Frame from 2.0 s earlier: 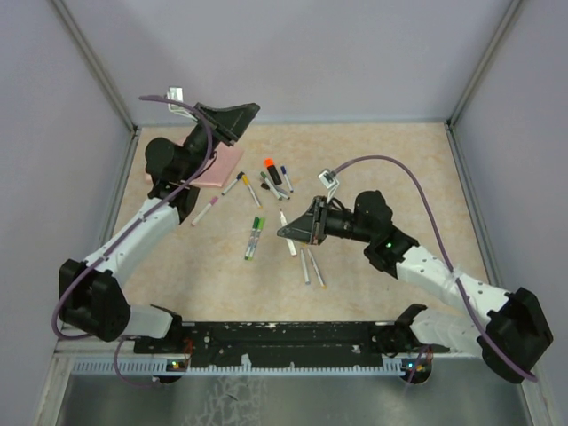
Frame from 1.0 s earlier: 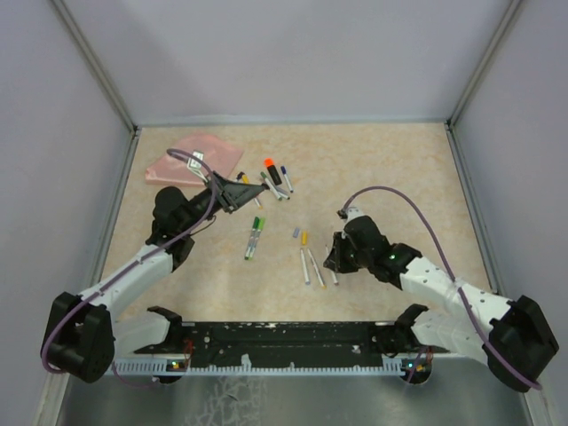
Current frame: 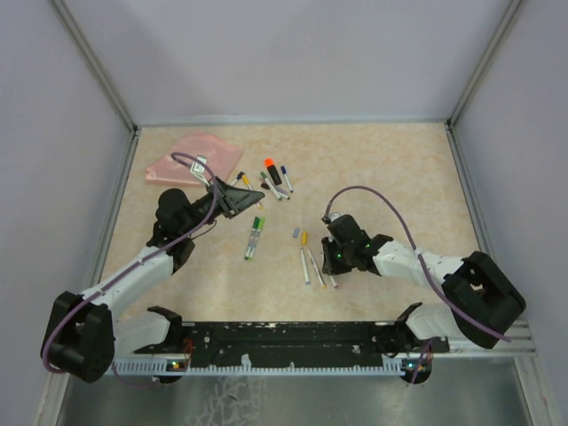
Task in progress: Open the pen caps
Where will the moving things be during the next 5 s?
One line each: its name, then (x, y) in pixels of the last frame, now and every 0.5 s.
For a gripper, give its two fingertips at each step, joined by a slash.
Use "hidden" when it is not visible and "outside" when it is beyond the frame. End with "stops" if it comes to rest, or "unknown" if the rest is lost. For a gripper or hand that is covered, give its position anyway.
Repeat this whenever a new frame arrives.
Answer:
robot's left gripper: (263, 194)/(263, 194) (264, 195)/(264, 195) (267, 199)/(267, 199) (283, 213)/(283, 213) (309, 226)/(309, 226) (318, 231)/(318, 231) (314, 238)/(317, 238) (311, 240)/(317, 240) (311, 230)/(319, 230) (269, 224)/(293, 229) (233, 222)/(258, 225)
robot's right gripper: (324, 270)/(327, 269) (321, 268)/(326, 267) (319, 266)/(326, 264) (314, 251)/(323, 249) (326, 241)/(346, 241) (340, 239)/(360, 244) (344, 242)/(364, 248) (344, 242)/(364, 249) (342, 242)/(362, 249) (334, 243)/(353, 247) (330, 244)/(348, 247)

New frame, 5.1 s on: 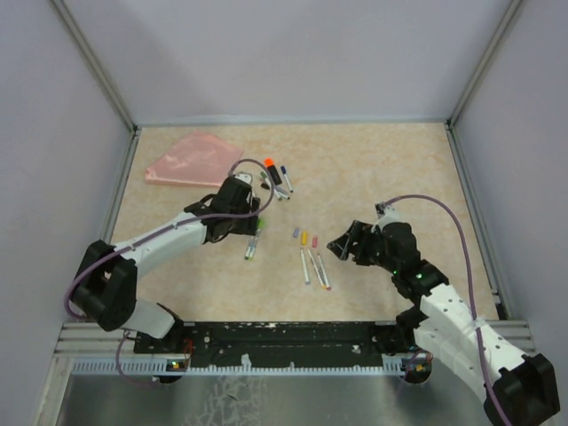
white pen with dark green end: (251, 239) (251, 239) (251, 239) (248, 238) (248, 237) (268, 220) (287, 207) (301, 208) (312, 209) (312, 209) (305, 216)
dark green pen cap: hidden hidden hidden hidden hidden hidden (291, 184) (304, 185) (314, 185) (312, 185) (303, 192)
robot's left gripper: (235, 224)/(255, 227) (244, 232)/(252, 234) (247, 237)/(254, 239) (249, 237)/(251, 238) (249, 237)/(250, 238) (255, 229)/(255, 230) (290, 205)/(290, 206) (312, 209)/(313, 209) (314, 209)/(314, 209) (307, 203)/(313, 205) (285, 175)/(293, 177)
robot's right gripper: (329, 244)/(348, 247) (328, 243)/(347, 247) (328, 244)/(346, 248) (328, 244)/(346, 248) (327, 245)/(345, 248) (319, 243)/(335, 244) (312, 229)/(323, 225) (300, 228)/(310, 224) (300, 226)/(304, 224) (301, 226)/(301, 226) (296, 234)/(296, 234)

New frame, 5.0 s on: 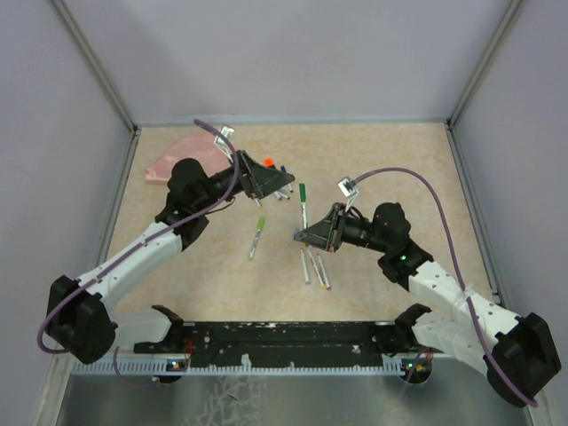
white pen with dark green end: (304, 217) (304, 217) (304, 218) (305, 221) (308, 224) (309, 232) (328, 242) (347, 260) (348, 264) (347, 268) (343, 270)
dark green pen cap: (303, 193) (302, 193) (301, 194) (302, 196) (305, 196) (289, 146) (294, 163) (320, 236) (323, 240) stops
robot's left gripper: (286, 175)/(294, 177) (297, 188)/(302, 188) (307, 194)/(307, 193) (310, 200)/(310, 200) (311, 197)/(311, 197) (292, 132)/(292, 132) (301, 168)/(301, 168) (321, 239)/(321, 239) (328, 245)/(328, 245) (324, 243)/(328, 244) (322, 239)/(328, 241)
robot's right gripper: (296, 235)/(296, 234) (295, 236)/(295, 235) (294, 236)/(295, 236) (296, 225)/(301, 222) (299, 221)/(300, 221) (298, 229)/(299, 229) (324, 236)/(325, 236) (343, 257)/(344, 257) (344, 262)/(345, 262) (343, 264)/(344, 264) (340, 267)/(341, 267)

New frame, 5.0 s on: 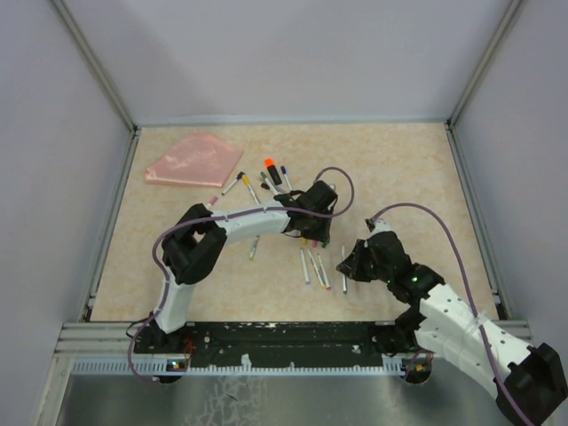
white pen with dark green end: (343, 270) (343, 277) (339, 277) (335, 275) stops
white pen with light green end: (257, 239) (257, 239) (257, 239) (257, 239) (257, 239) (257, 239) (256, 239) (259, 234) (280, 217) (299, 209) (306, 209)
light green pen cap: hidden hidden hidden hidden hidden hidden hidden hidden (283, 198) (300, 188) (307, 187)
robot's left gripper: (322, 239)/(328, 240) (283, 215)/(302, 219) (245, 228)/(272, 231) (238, 231)/(264, 232) (242, 237)/(264, 238) (247, 240)/(262, 242) (252, 242)/(257, 242) (257, 240)/(257, 240) (282, 222)/(282, 222) (300, 210)/(300, 210) (313, 215)/(313, 215)
robot's right gripper: (340, 267)/(341, 267) (339, 275)/(340, 275) (334, 271)/(335, 271) (330, 270)/(334, 270) (330, 269)/(334, 269) (331, 259)/(335, 259) (328, 244)/(333, 243) (317, 236)/(326, 233) (311, 231)/(319, 228) (307, 224)/(316, 221) (302, 225)/(312, 222)

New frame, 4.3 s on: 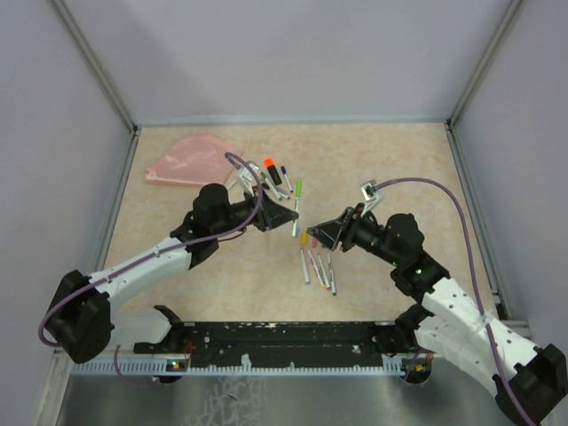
white pen with light green end: (296, 209) (303, 209) (310, 209) (313, 209) (313, 208) (313, 208) (313, 208) (313, 210) (312, 211) stops
light green pen cap: (298, 188) (305, 187) (311, 187) (314, 186) (314, 185) (313, 185) (312, 185) (312, 186) (311, 188) stops
robot's left gripper: (297, 214)/(297, 214) (309, 212)/(309, 212) (314, 215)/(314, 215) (315, 213)/(315, 213) (315, 213)/(315, 213) (315, 212)/(315, 212) (308, 206)/(313, 207) (300, 189)/(309, 189) (302, 183)/(315, 182) (310, 187)/(316, 186) (316, 187)/(316, 187)
robot's right gripper: (308, 228)/(317, 225) (304, 225)/(313, 222) (301, 225)/(311, 223) (301, 226)/(310, 223) (301, 226)/(307, 224) (302, 225)/(302, 225) (302, 226)/(303, 226) stops

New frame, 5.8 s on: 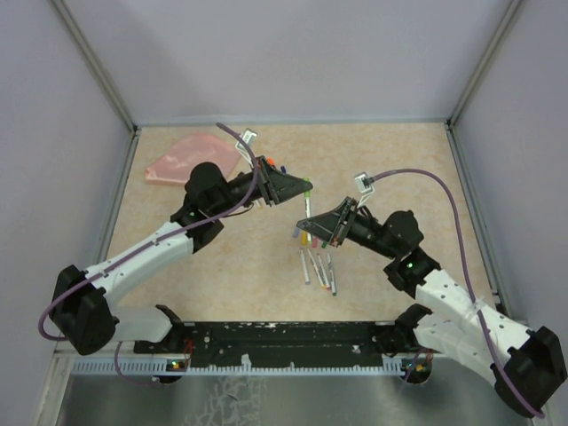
white pen with light green end: (308, 210) (307, 212) (308, 209) (315, 215) (322, 222) (342, 228) (360, 237) (364, 243) (363, 249) (358, 255) (351, 261)
light green pen cap: (306, 187) (305, 189) (307, 186) (294, 177) (280, 168) hidden hidden hidden (341, 241) stops
robot's left gripper: (312, 184)/(312, 184) (310, 188)/(312, 189) (311, 182)/(311, 182) (270, 93)/(270, 93) (272, 134)/(272, 134) (303, 203)/(303, 203) (336, 239)/(336, 239) (340, 243)/(340, 243) (338, 240)/(342, 241) (333, 227)/(341, 228) (282, 214)/(296, 216)
robot's right gripper: (299, 221)/(299, 221) (298, 224)/(299, 224) (298, 221)/(298, 220) (297, 230)/(298, 230) (308, 235)/(309, 235) (337, 236)/(339, 236) (356, 245)/(357, 245) (358, 249)/(360, 249) (357, 254)/(358, 255) (354, 260)/(355, 261) (347, 268)/(348, 268)

